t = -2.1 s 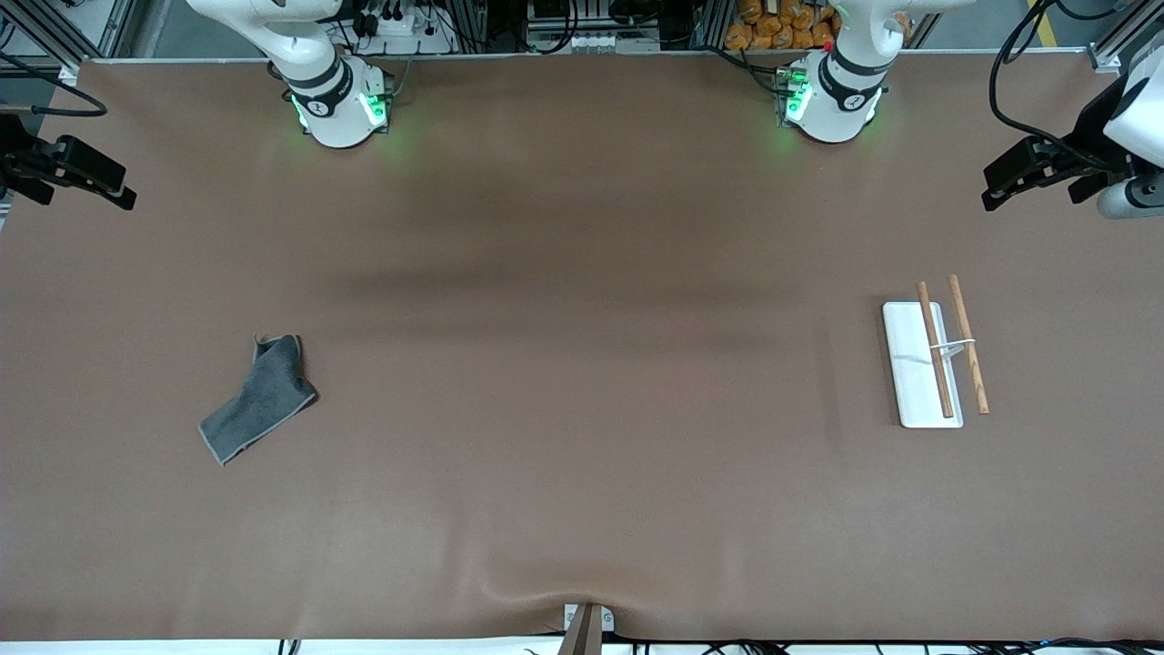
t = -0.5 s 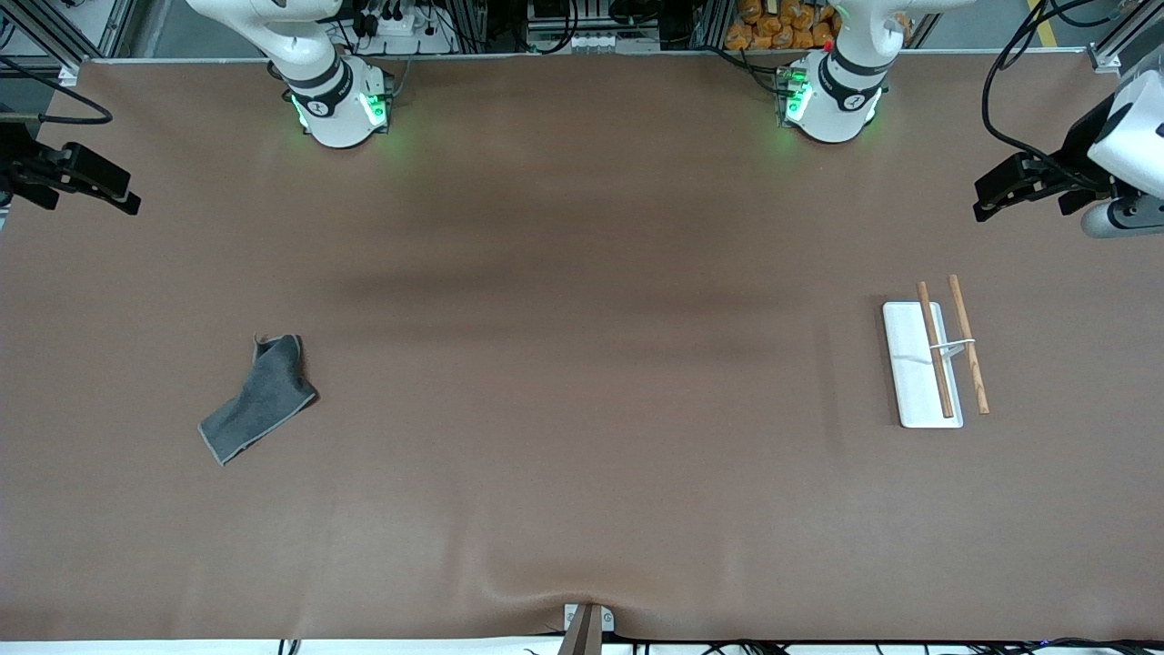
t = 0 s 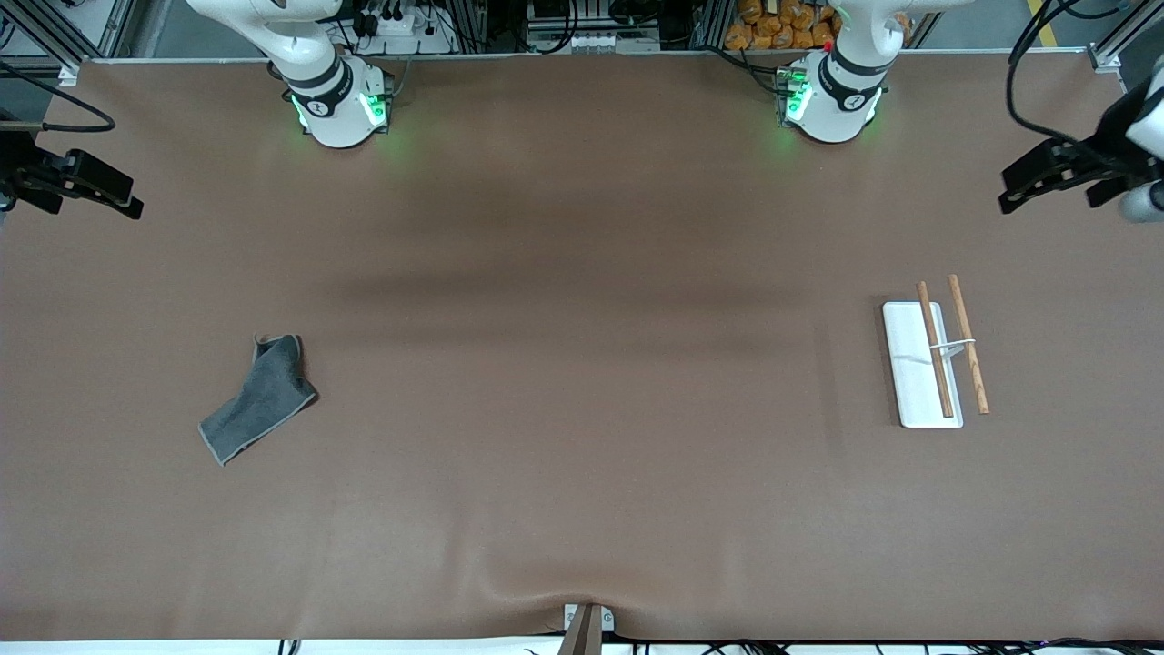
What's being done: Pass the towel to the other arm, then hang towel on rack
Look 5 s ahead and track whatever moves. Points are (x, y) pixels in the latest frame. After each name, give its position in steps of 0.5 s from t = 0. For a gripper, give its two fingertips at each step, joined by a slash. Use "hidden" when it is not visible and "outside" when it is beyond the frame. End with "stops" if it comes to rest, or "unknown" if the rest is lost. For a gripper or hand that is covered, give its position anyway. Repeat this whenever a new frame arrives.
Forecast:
dark grey towel: (262, 398) (262, 398) (262, 398) (262, 398) (262, 398) (262, 398) (262, 398) (262, 398) (260, 397) (251, 390) (243, 384)
robot's left gripper: (1005, 207)/(1084, 201) (1023, 191)/(1105, 186) (1025, 191)/(1106, 186) (1031, 189)/(1114, 184) (995, 183)/(1079, 184) (1001, 188)/(1084, 188) (995, 192)/(1078, 192) (989, 202)/(1070, 203) (993, 203)/(1074, 203) stops
robot's right gripper: (63, 207)/(138, 211) (66, 210)/(141, 216) (71, 232)/(142, 239) (104, 284)/(162, 307) (147, 327)/(192, 360) (197, 362)/(229, 395) (243, 358)/(276, 388) (236, 354)/(271, 380) (247, 358)/(271, 375) (261, 368)/(262, 369) (237, 371)/(238, 372)

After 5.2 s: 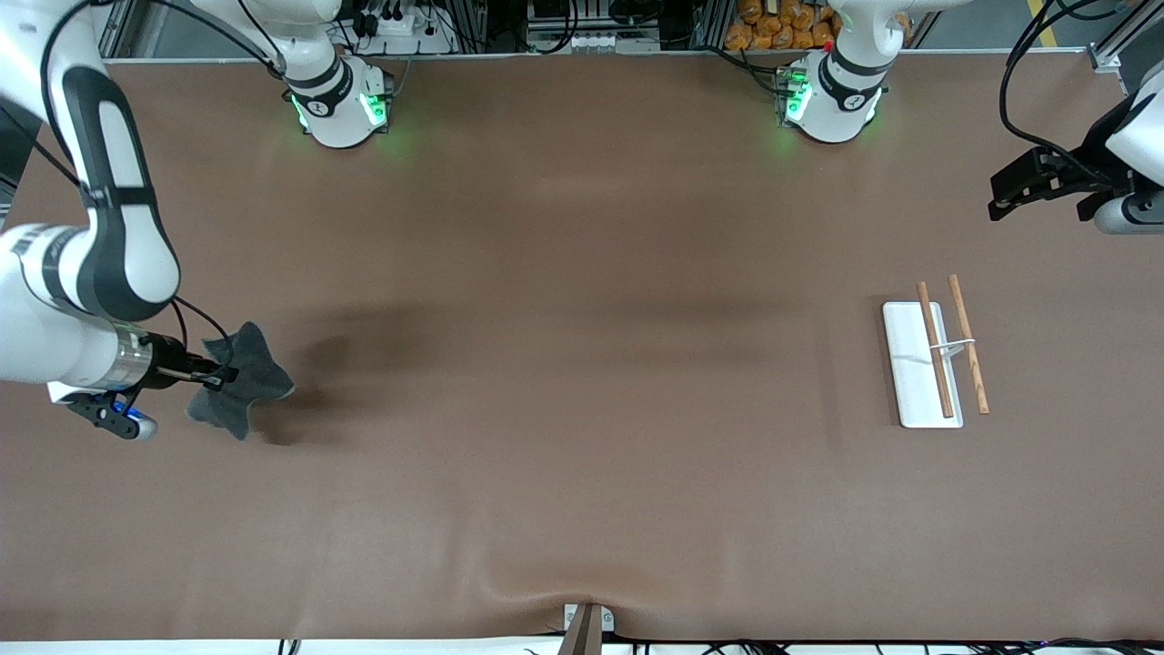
dark grey towel: (240, 382) (301, 392) (397, 391) (528, 356) (626, 306) (680, 273) (687, 266) (687, 266) (697, 269) (709, 273) (720, 276)
robot's left gripper: (995, 214)/(1076, 213) (1004, 214)/(1085, 213) (955, 220)/(1028, 209) (861, 283)/(919, 259) (825, 354)/(871, 323) (751, 360)/(788, 319) (737, 340)/(772, 300) (716, 320)/(749, 280) (709, 304)/(729, 279) (719, 295)/(719, 294) (780, 292)/(781, 291)
robot's right gripper: (230, 373)/(231, 374) (267, 388)/(269, 388) (376, 373)/(379, 372) (517, 323)/(519, 321) (625, 270)/(627, 268) (672, 247)/(673, 245) (676, 242)/(677, 240) stops

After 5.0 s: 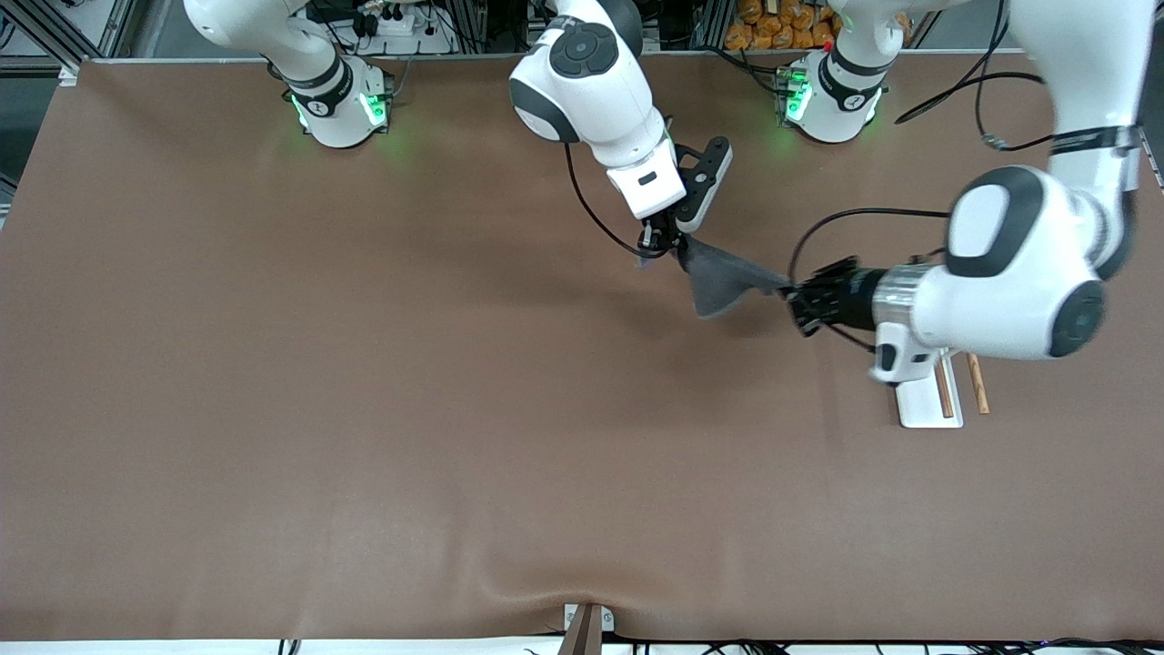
dark grey towel: (720, 277) (900, 326) (909, 314) (947, 339) (955, 339) (962, 340) (955, 342) (943, 345) stops
robot's left gripper: (786, 290)/(787, 290) (921, 279)/(922, 278) (965, 289)/(966, 288) (1016, 321)/(1017, 320) (1048, 330)/(1049, 330) (1068, 333)/(1069, 333) (1072, 336)/(1075, 335) (1057, 339)/(1094, 337) (1068, 348)/(1122, 342) (1042, 324)/(1108, 314) (1030, 307)/(1103, 304)
robot's right gripper: (681, 246)/(683, 242) (666, 262)/(685, 224) (621, 312)/(653, 265) (453, 429)/(505, 391) (289, 459)/(346, 436) (224, 391)/(280, 375) (172, 310)/(234, 299) (139, 249)/(206, 238) (59, 204)/(138, 201) (18, 198)/(99, 201) (1, 212)/(83, 214)

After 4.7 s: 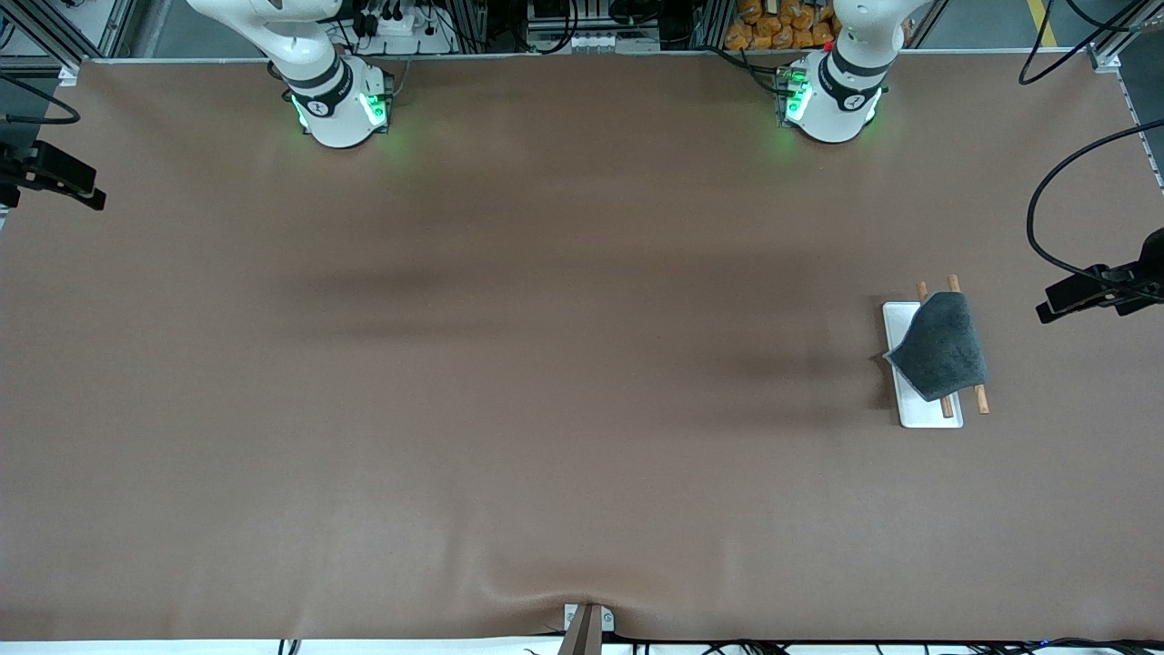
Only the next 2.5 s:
robot's left gripper: (1044, 316)/(1114, 308) (1001, 274)/(1077, 273) (988, 240)/(1067, 236) (986, 215)/(1065, 211) (980, 208)/(1057, 200) (995, 209)/(1072, 199)
robot's right gripper: (20, 200)/(100, 203) outside/(71, 219) (13, 225)/(92, 220) (31, 221)/(107, 219) stops

